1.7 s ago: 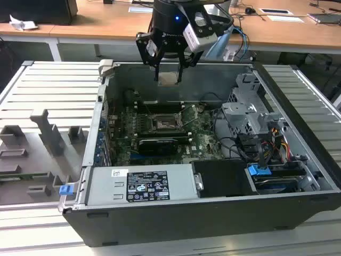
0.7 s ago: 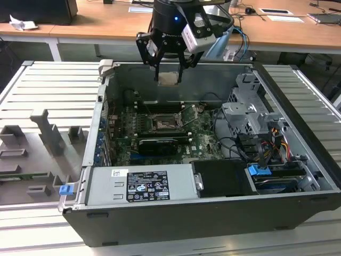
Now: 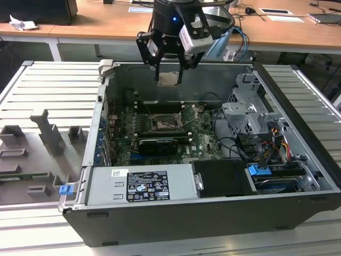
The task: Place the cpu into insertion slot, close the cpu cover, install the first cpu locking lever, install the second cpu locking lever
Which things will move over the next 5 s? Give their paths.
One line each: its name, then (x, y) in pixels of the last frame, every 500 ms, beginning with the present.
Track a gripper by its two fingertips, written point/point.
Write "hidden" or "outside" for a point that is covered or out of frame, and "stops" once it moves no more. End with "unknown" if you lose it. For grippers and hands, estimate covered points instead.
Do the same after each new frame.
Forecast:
gripper: (178, 85)/(159, 83) (179, 86)/(160, 83) (179, 87)/(161, 82) (179, 88)/(162, 82) (180, 89)/(163, 82) (180, 90)/(164, 82) (180, 91)/(165, 82) (180, 92)/(166, 82) stops

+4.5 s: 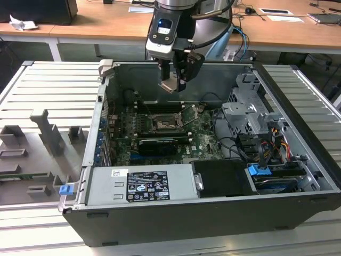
square silver cpu: (171, 83) (171, 84) (172, 84) (172, 85) (172, 86) (173, 87) (173, 88) (173, 89) (173, 90) (173, 91) (172, 93)
gripper: (179, 94)/(166, 84) (179, 94)/(167, 84) (179, 95)/(168, 85) (179, 96)/(170, 85) (178, 97)/(171, 86) (178, 98)/(171, 87) (177, 99)/(172, 88) (177, 100)/(171, 88) (177, 101)/(172, 89) stops

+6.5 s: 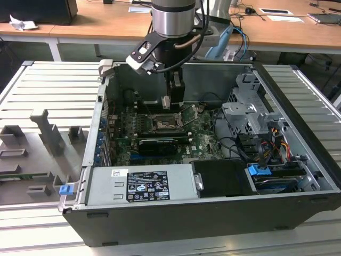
square silver cpu: (171, 102) (170, 104) (169, 107) (169, 109) (168, 112) (167, 116) (166, 117) (166, 119) stops
gripper: (174, 112)/(172, 100) (173, 115)/(171, 103) (171, 117)/(169, 105) (171, 119)/(169, 107) (170, 121)/(168, 110) (168, 124)/(166, 113) (167, 126)/(165, 115) (167, 127)/(165, 116) stops

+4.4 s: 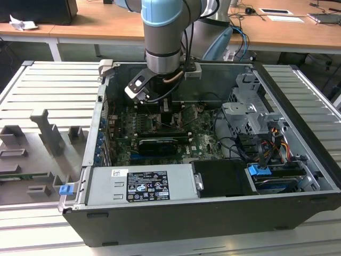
gripper: (166, 129)/(165, 118) (166, 129)/(165, 118) (166, 130)/(165, 119) (166, 130)/(165, 119) (167, 130)/(165, 117) (167, 127)/(166, 117) (166, 123)/(166, 121) (166, 121)/(166, 121) (167, 119)/(167, 119) (167, 118)/(167, 118) (167, 117)/(167, 116)

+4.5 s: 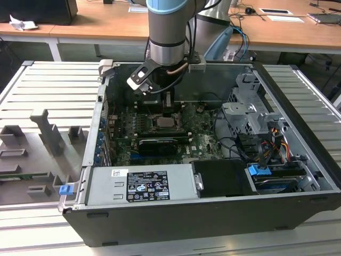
gripper: (167, 118)/(167, 118) (167, 117)/(167, 116) (168, 116)/(168, 116) (168, 113)/(168, 113) (168, 109)/(168, 109) (172, 109)/(172, 109) (175, 107)/(175, 107) (179, 107)/(179, 107) (184, 107)/(184, 107) (189, 107)/(189, 107) (195, 107)/(195, 107)

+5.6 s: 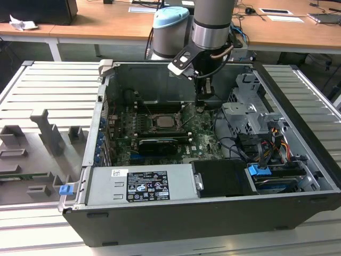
metal cpu cover: (187, 114) (187, 113) (185, 113) (184, 112) (183, 112) (183, 112) (182, 111) stops
gripper: (199, 108)/(199, 107) (199, 111)/(199, 111) (196, 111)/(195, 111) (193, 111)/(193, 111) (193, 111)/(193, 111) (192, 111)/(192, 111) (191, 111)/(191, 111) (191, 111)/(190, 111) (190, 112)/(190, 111) (189, 112)/(189, 111) (186, 112)/(186, 112)

